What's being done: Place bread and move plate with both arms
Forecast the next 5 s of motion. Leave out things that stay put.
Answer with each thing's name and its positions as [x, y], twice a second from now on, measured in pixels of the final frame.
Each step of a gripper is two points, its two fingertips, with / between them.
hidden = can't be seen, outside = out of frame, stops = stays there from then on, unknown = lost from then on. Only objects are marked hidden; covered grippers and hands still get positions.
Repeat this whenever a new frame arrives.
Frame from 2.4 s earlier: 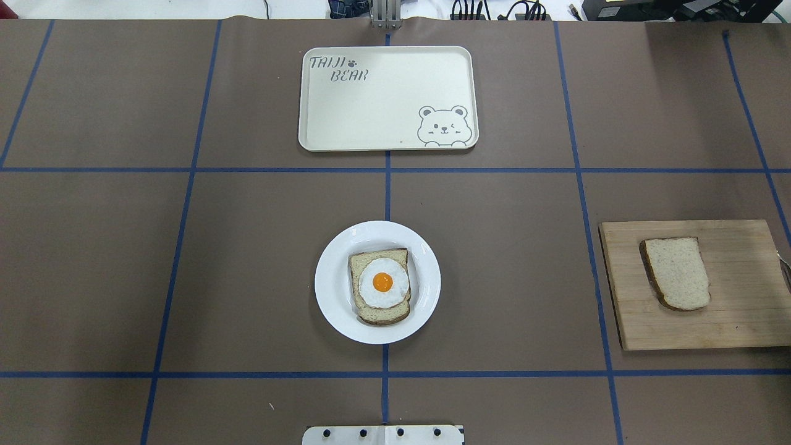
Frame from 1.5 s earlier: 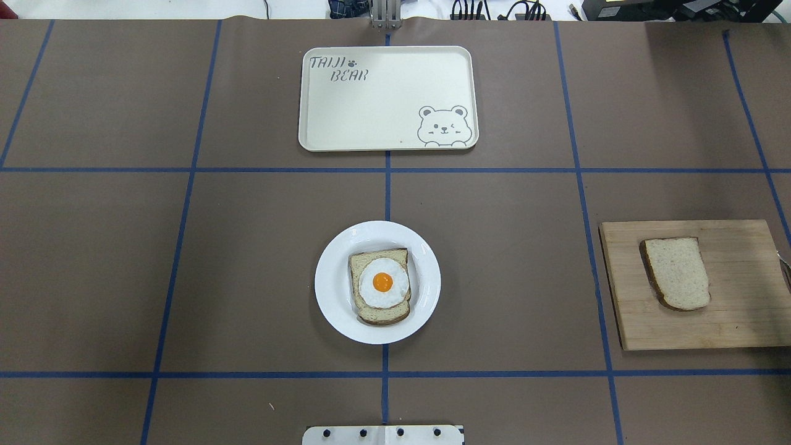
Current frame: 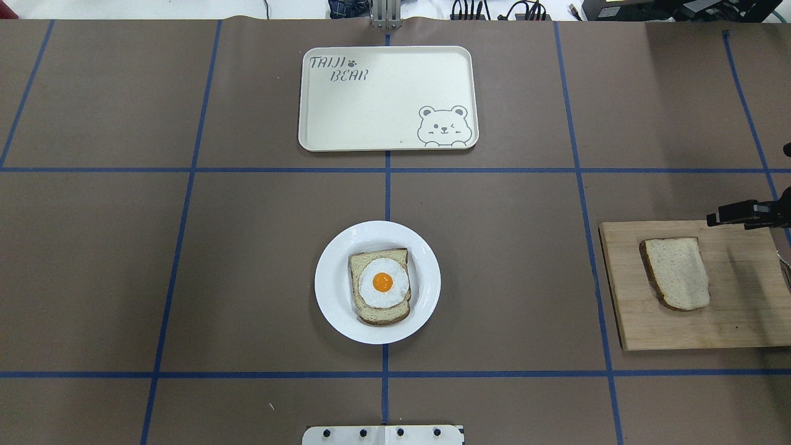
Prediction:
plain bread slice: [676, 273] [676, 273] [676, 273] [674, 274] [670, 277] [668, 278] [684, 270] [697, 256] [659, 215] [540, 201] [444, 236]
robot's right gripper: [708, 220]/[744, 223] [690, 235]/[716, 236] [681, 244]/[701, 244] [678, 248]/[691, 248] [680, 248]/[682, 248] [681, 248]/[682, 248] [697, 240]/[698, 240] [722, 225]/[722, 225] [682, 178]/[683, 178] [561, 159]/[562, 159] [444, 193]/[444, 193]

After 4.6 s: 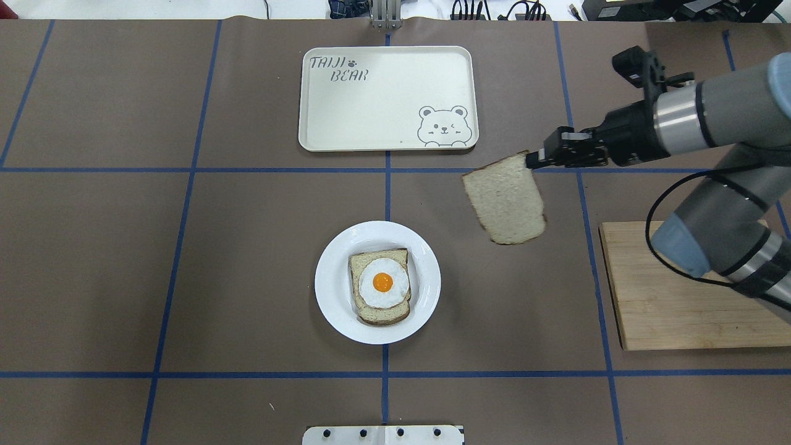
plain bread slice: [506, 199] [421, 250] [365, 286] [371, 289] [378, 280] [375, 282] stops
robot's left gripper: outside outside outside outside outside outside outside outside outside outside [67, 152]/[104, 151]
robot's right gripper: [525, 164]/[526, 164] [420, 208]/[421, 208] [382, 265]/[383, 265] [391, 257]/[392, 257] [399, 248]/[400, 248] [399, 252]/[402, 252] [392, 235]/[418, 239] [446, 164]/[486, 173] [552, 117]/[597, 118] [702, 127]/[749, 116] outside

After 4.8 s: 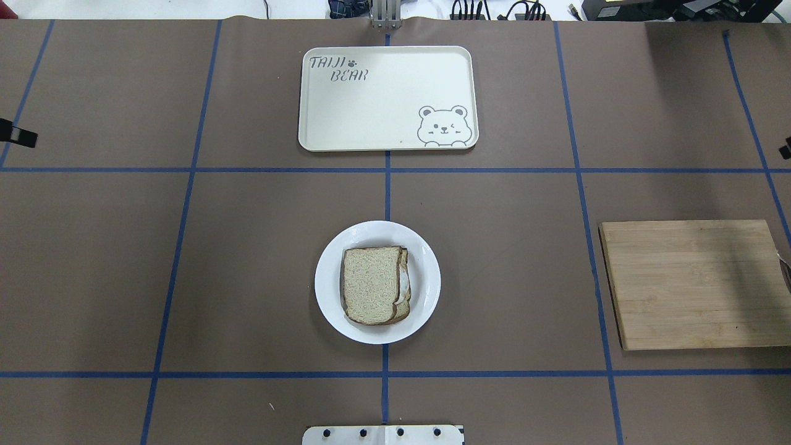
plain bread slice: [372, 284] [372, 284] [372, 284] [372, 284] [372, 284] [373, 284] [373, 284] [389, 296] [401, 307] [404, 304] [413, 265]
white round plate: [377, 282] [377, 282] [377, 282] [377, 282] [377, 282] [380, 282] [381, 282] [387, 283] [392, 284] [393, 281] [394, 249]
bread slice with fried egg: [381, 286] [381, 286] [381, 286] [381, 286] [381, 286] [383, 286] [383, 286] [391, 287] [398, 288] [400, 285] [402, 255]
robot's left gripper: outside/[36, 142] [139, 172]/[175, 165] [249, 215]/[284, 208] [286, 250]/[318, 242] [309, 285]/[336, 278] [320, 290]/[334, 286] [324, 297]/[336, 293] [342, 313]/[351, 310] [349, 313]/[352, 312] [350, 309]/[352, 308] [357, 279]/[358, 277]
robot's right gripper: [787, 156]/outside outside outside outside outside outside outside outside outside outside outside

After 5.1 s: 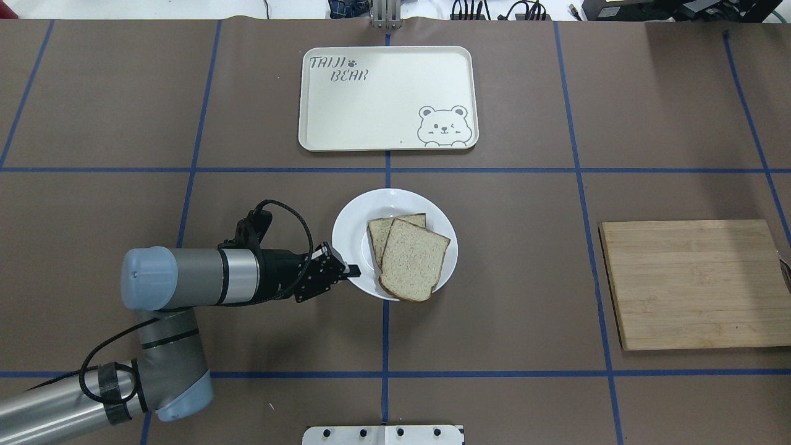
plain bread slice: [414, 260] [409, 194] [406, 121] [406, 79] stops
white round plate: [394, 245] [388, 184] [380, 120] [378, 81] stops
bread slice with fried egg: [402, 251] [394, 188] [387, 120] [384, 79] stops
robot's left gripper: [357, 272]/[358, 271] [358, 219]/[359, 216] [368, 151]/[369, 149] [377, 110]/[378, 108] [382, 110]/[383, 107] [385, 123]/[392, 94] [378, 155]/[396, 115] [355, 193]/[397, 174] [261, 194]/[312, 208] [129, 145]/[180, 170] [17, 131]/[63, 159]

